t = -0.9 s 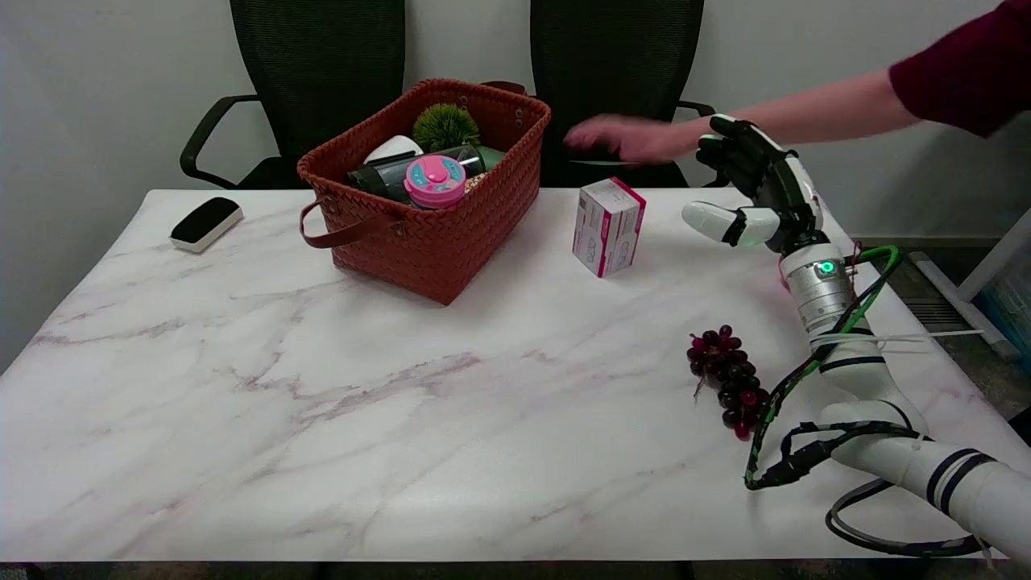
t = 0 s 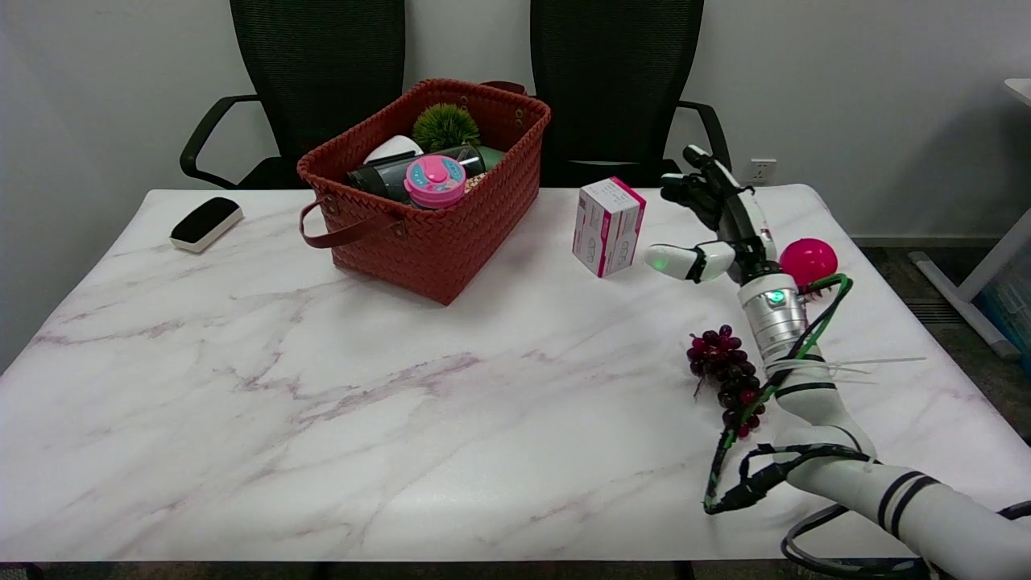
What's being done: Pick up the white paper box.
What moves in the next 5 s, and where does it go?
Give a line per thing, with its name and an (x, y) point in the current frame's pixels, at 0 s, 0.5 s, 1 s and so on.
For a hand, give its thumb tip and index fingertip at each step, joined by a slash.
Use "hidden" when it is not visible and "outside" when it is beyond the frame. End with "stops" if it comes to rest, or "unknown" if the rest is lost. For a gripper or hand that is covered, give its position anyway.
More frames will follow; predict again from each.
right robot hand: (646, 256)/(685, 151) (600, 255)/(668, 146) (591, 244)/(668, 141) (594, 241)/(679, 157) (588, 239)/(684, 173) (573, 244)/(676, 180) (542, 247)/(645, 179) (538, 249)/(640, 178) (543, 250)/(645, 178) (552, 250)/(653, 179) (558, 246)/(658, 177)

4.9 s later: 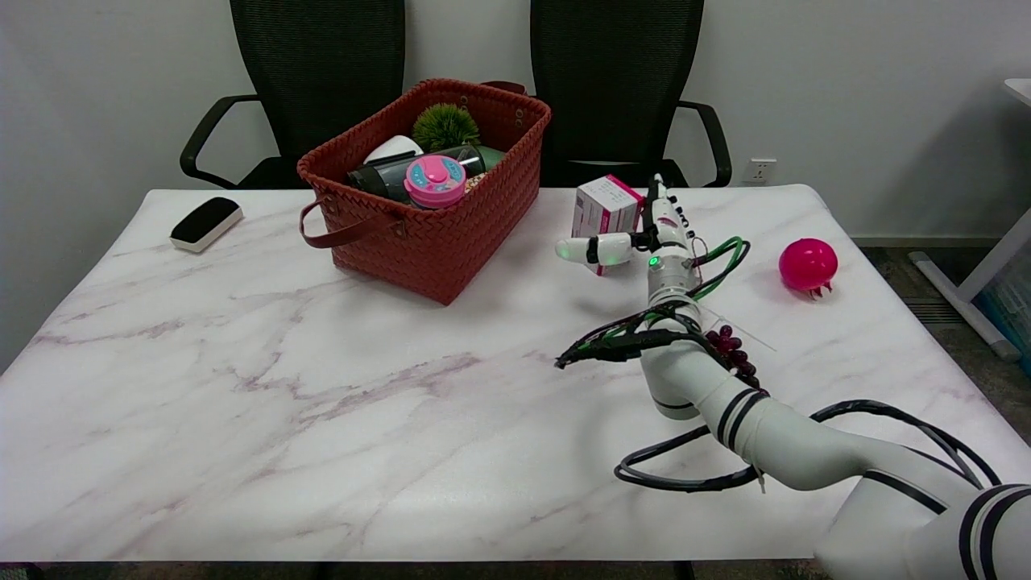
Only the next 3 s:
right robot hand: (556, 246)/(656, 177) (566, 246)/(666, 178) (573, 246)/(673, 179) (581, 245)/(675, 179) (589, 243)/(668, 184) (596, 242)/(657, 192) (603, 242)/(646, 200)

